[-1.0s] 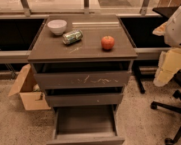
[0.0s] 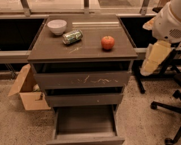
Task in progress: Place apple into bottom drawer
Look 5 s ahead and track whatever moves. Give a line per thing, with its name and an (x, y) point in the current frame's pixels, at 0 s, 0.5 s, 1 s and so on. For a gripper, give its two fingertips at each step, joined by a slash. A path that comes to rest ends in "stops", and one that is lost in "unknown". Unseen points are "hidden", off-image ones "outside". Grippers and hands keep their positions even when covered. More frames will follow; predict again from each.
red apple: (108, 43) (108, 43) (108, 43) (108, 43) (108, 43) (108, 43) (108, 43) (107, 43) (106, 42) (104, 40) (103, 40)
robot gripper: (145, 73)/(144, 27) (132, 64)/(132, 25) (124, 59)/(127, 25) (118, 58)/(123, 27) (113, 56)/(120, 29) (109, 54)/(117, 30) (106, 53)/(114, 32) (103, 51)/(110, 34) (102, 47)/(105, 37) (100, 46)/(102, 34) (100, 46)/(102, 34)

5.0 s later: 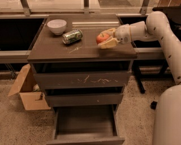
red apple: (103, 40) (102, 46) (102, 59) (101, 68) (103, 78) (108, 92) (112, 104) (114, 111) (113, 112) (109, 118) (104, 123)
robot gripper: (100, 46)/(102, 34) (99, 53)/(100, 40) (99, 67)/(99, 52) (99, 76)/(98, 61) (101, 87)/(100, 72) (107, 100)/(104, 85) (111, 111)/(109, 97) (112, 118)/(111, 105) (112, 119)/(111, 106) (108, 125)/(107, 113) (103, 129)/(103, 118)

